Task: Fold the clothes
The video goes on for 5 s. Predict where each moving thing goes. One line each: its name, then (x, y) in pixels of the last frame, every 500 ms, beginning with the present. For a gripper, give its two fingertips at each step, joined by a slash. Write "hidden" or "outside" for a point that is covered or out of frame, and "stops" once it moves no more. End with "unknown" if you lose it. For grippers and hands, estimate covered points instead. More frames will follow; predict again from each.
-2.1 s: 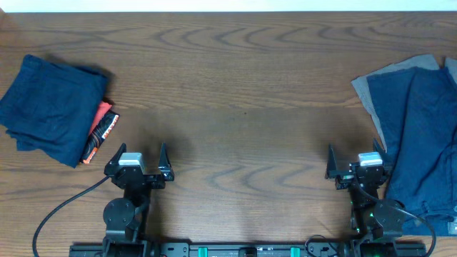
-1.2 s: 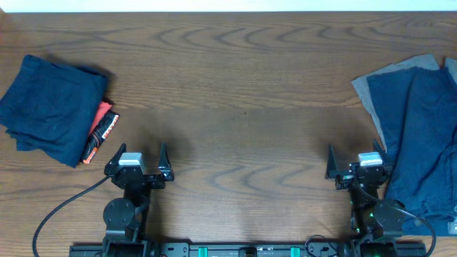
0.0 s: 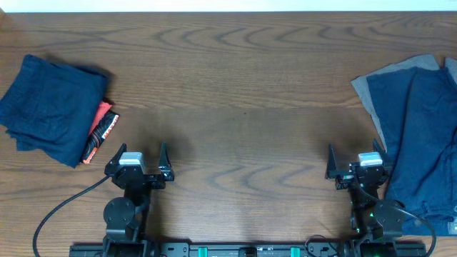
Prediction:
navy blue shorts: (424, 146) (424, 146) (424, 146) (424, 146) (424, 146) (424, 146) (423, 144) (421, 139) (419, 133) (418, 132) (414, 134)
grey shorts: (420, 140) (420, 140) (420, 140) (420, 140) (420, 140) (420, 140) (420, 139) (418, 135) (416, 129) (414, 128) (412, 128)
robot's left gripper: (126, 146)/(164, 146) (126, 146)/(164, 146) (130, 147)/(166, 146) (148, 180)/(179, 174) (148, 178)/(180, 170) stops
robot's right gripper: (331, 146)/(371, 140) (330, 146)/(371, 141) (339, 153)/(377, 157) (345, 173)/(381, 182) (367, 184)/(398, 201) (392, 178)/(413, 197) (403, 191)/(403, 191) (409, 155)/(409, 155) (402, 158)/(402, 158) (402, 159)/(405, 161) (394, 155)/(408, 163)

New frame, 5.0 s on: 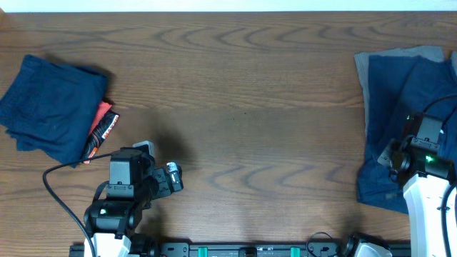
navy blue shorts: (414, 134) (414, 134) (414, 134) (413, 126) (383, 122) (353, 125) (336, 127) (320, 130) (308, 124) (296, 119) (278, 112)
grey shorts: (412, 128) (412, 128) (412, 128) (411, 129) (407, 130) (405, 130) (404, 130) (404, 130) (398, 131) (391, 132) (387, 132)
robot's left gripper: (148, 177)/(180, 170) (148, 178)/(180, 170) (148, 178)/(180, 170) (148, 178)/(180, 170) (148, 177)/(180, 170) (148, 177)/(180, 170) (148, 175)/(180, 168) (161, 162)/(189, 150) (219, 154)/(245, 152) (237, 144)/(237, 144) (156, 106)/(180, 93)
robot's right gripper: (396, 156)/(408, 163) (380, 157)/(394, 165) (385, 161)/(385, 161) (394, 148)/(394, 148) (362, 101)/(362, 101) (292, 98)/(292, 98) (272, 115)/(282, 112) (360, 115)/(377, 120) (372, 121)/(389, 128) stops

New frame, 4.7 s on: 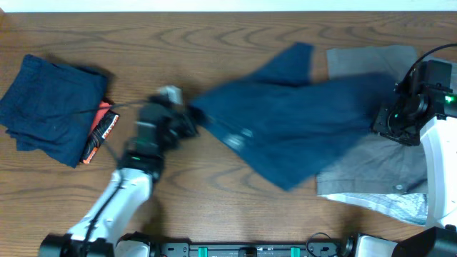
navy blue shorts: (291, 116) (269, 109) (251, 104) (248, 105) (234, 111) (219, 118) (208, 123) (208, 123) (208, 123) (208, 123) (214, 125)
grey shorts: (388, 132) (386, 132) (384, 133) (385, 133) (387, 132) (389, 131) (393, 131) (403, 135) (407, 137) stops
robot's left gripper: (200, 112)/(201, 112) (177, 146)/(200, 132) (215, 173)/(242, 162) (234, 173)/(236, 172) (174, 184)/(175, 184) (157, 182)/(158, 181) stops
robot's right gripper: (372, 125)/(389, 132) (374, 126)/(387, 131) (371, 133)/(383, 138) (371, 133)/(383, 138) (360, 141)/(366, 143) (342, 143)/(342, 143) (378, 156)/(378, 156) (392, 142)/(397, 147) (321, 162)/(328, 166) (306, 170)/(314, 175) (304, 169)/(304, 169)

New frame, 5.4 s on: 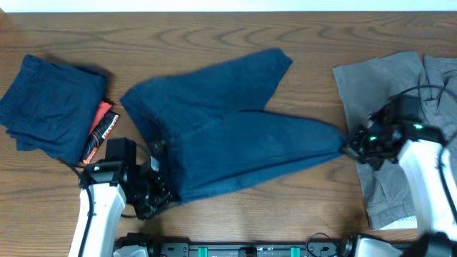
navy blue shorts: (221, 128) (230, 128) (230, 112) (217, 104) (206, 105) (208, 106) (224, 110) (240, 114) (251, 117) (250, 119) (231, 123)
robot's left gripper: (177, 201)/(177, 200) (171, 181)/(172, 181) (137, 128)/(138, 128) (129, 110)/(133, 106) (106, 97)/(123, 77) (134, 119)/(154, 101) (147, 133)/(170, 113) (151, 139)/(176, 123) (176, 141)/(195, 132) (179, 141)/(179, 141) (169, 125)/(170, 125)
robot's right gripper: (342, 150)/(342, 150) (359, 114)/(359, 114) (315, 51)/(315, 51) (285, 37)/(291, 36) (279, 52)/(288, 51) (275, 90)/(282, 89) (302, 106)/(304, 106) (328, 113)/(335, 115) (327, 114)/(334, 116) (330, 88)/(330, 88) (255, 117)/(255, 117)

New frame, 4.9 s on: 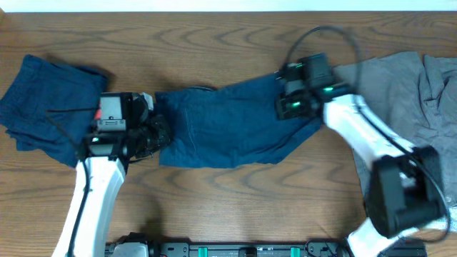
navy blue shorts: (234, 123) (220, 122) (217, 122) (231, 122) (242, 125) (247, 128) (247, 128) (246, 133) (245, 135) (243, 135) (231, 128)
robot's left gripper: (171, 131)/(172, 130) (167, 109)/(167, 109) (170, 109)/(170, 109) (214, 102)/(214, 102) (254, 106)/(265, 104) (206, 72)/(218, 69) (206, 95)/(218, 93) (204, 130)/(207, 130) (188, 148)/(211, 143) (192, 116)/(221, 116) (214, 126)/(233, 128)
robot's right gripper: (270, 108)/(270, 108) (200, 149)/(200, 149) (253, 117)/(257, 116) (277, 132)/(279, 132) (280, 138)/(280, 138) (298, 99)/(300, 99) (257, 147)/(258, 146) (288, 143)/(291, 143) (308, 113)/(318, 112) (304, 119)/(315, 118) (305, 121)/(315, 120)

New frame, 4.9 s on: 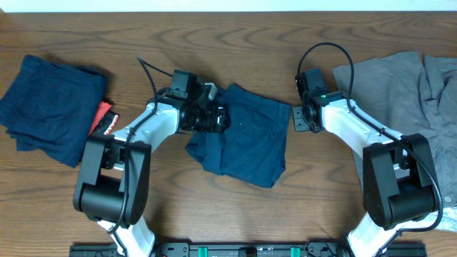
navy blue shorts: (243, 135) (181, 100) (118, 64) (70, 84) (70, 84) (150, 97) (215, 109) (221, 119) (223, 121) (241, 127) (263, 136)
robot's left gripper: (206, 123)/(230, 125) (223, 122)/(224, 123) (95, 59)/(95, 59) (27, 88)/(28, 87) (40, 81)/(40, 80) (157, 65)/(157, 64) (197, 103)/(198, 103) (182, 134)/(204, 126) (183, 125)/(208, 115) (238, 120)/(239, 120) (242, 125)/(251, 123)
robot's right gripper: (305, 121)/(315, 120) (305, 122)/(315, 121) (305, 122)/(315, 121) (306, 125)/(316, 124) (306, 125)/(316, 124) (314, 132)/(324, 132) (326, 135)/(337, 135) (326, 136)/(337, 136) (324, 136)/(336, 136) (321, 136)/(333, 136) (286, 134)/(296, 134)

